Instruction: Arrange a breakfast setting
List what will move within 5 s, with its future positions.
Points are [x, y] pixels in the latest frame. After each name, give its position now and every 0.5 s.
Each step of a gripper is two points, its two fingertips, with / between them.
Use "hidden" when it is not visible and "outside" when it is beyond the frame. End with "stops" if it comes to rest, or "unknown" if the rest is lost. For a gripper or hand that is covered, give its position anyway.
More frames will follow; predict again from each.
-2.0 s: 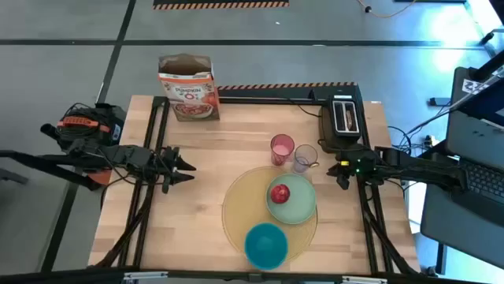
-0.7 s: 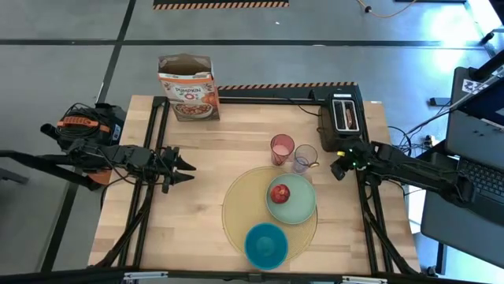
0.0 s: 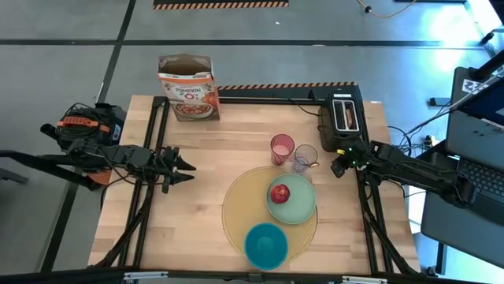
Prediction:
robot's left gripper: [196, 170]/[195, 178] [197, 170]/[195, 178] [197, 161]/[197, 168] [197, 160]/[197, 168] [196, 150]/[197, 157] [176, 129]/[178, 139] [192, 122]/[197, 135] [198, 60]/[205, 71] [182, 58]/[190, 67] [192, 59]/[196, 69] [186, 68]/[188, 78]
robot's right gripper: [334, 163]/[335, 161] [334, 163]/[335, 161] [333, 163]/[335, 162] [327, 177]/[328, 175] [335, 157]/[334, 154] [347, 123]/[348, 119] [322, 115]/[323, 111] [309, 140]/[308, 136] [307, 155]/[307, 151] stops

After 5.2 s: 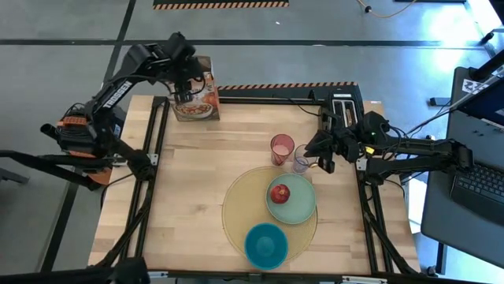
orange and white cereal box: [190, 88] [190, 89] [191, 92] [202, 104] [224, 119] [237, 118] [244, 115] stops
robot's left gripper: [188, 74]/[190, 83] [191, 82]/[192, 90] [192, 91]/[193, 91] [203, 98]/[203, 98] [233, 112]/[233, 112] [245, 114]/[245, 114] [248, 102]/[248, 102] [249, 110]/[249, 110] [248, 107]/[248, 115] [244, 92]/[245, 102] [205, 85]/[209, 96]

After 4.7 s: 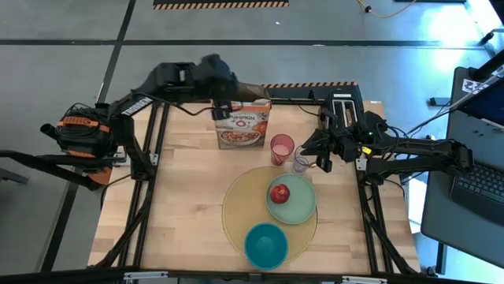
robot's left gripper: [230, 81]/[232, 92] [192, 91]/[196, 100] [188, 115]/[193, 123] [193, 128]/[197, 135] [197, 137]/[202, 147] [202, 130]/[211, 145] [206, 128]/[212, 144] [209, 126]/[212, 142] [212, 125]/[214, 140] [219, 127]/[220, 141] [224, 130]/[223, 145]

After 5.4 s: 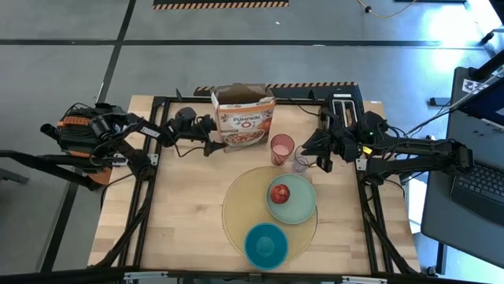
orange and white cereal box: [243, 116] [244, 116] [244, 116] [244, 116] [244, 117] [246, 119] [242, 112] [228, 107] [223, 113] [221, 121] [221, 139]
robot's left gripper: [227, 130]/[228, 145] [229, 131]/[231, 147] [230, 131]/[233, 146] [231, 133]/[233, 145] [230, 134]/[233, 145] [231, 134]/[233, 145] [227, 125]/[229, 137] [217, 120]/[219, 133] [207, 129]/[207, 143] [200, 134]/[198, 149] [192, 143]/[189, 158]

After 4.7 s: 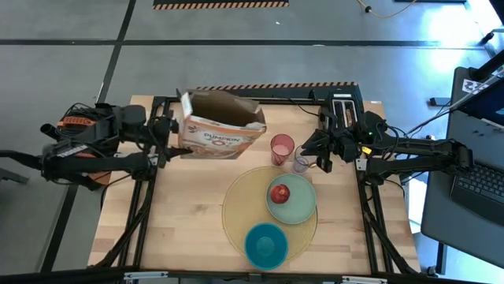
orange and white cereal box: [220, 125] [222, 149] [223, 172] [223, 193] [223, 206] [224, 208] [222, 206] [223, 202] [227, 203] [231, 204] [232, 206]
robot's left gripper: [195, 135]/[193, 150] [191, 149]/[187, 165] [190, 169]/[183, 183] [193, 175]/[186, 189] [197, 181]/[190, 194] [196, 183]/[190, 197] [196, 179]/[189, 192] [201, 176]/[193, 187] [203, 176]/[196, 187] [209, 178]/[201, 186] [210, 179]/[203, 186]

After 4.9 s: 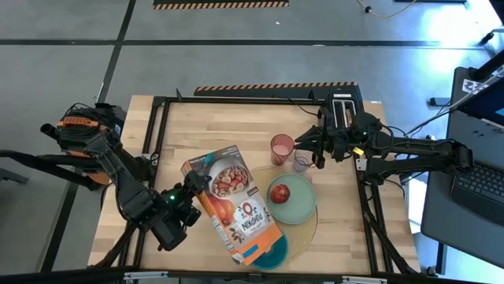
robot's left gripper: [210, 178]/[203, 185] [210, 183]/[203, 189] [216, 187]/[208, 191] [217, 186]/[210, 188] [221, 191]/[213, 192] [222, 190]/[214, 189] [219, 186]/[211, 186] stops

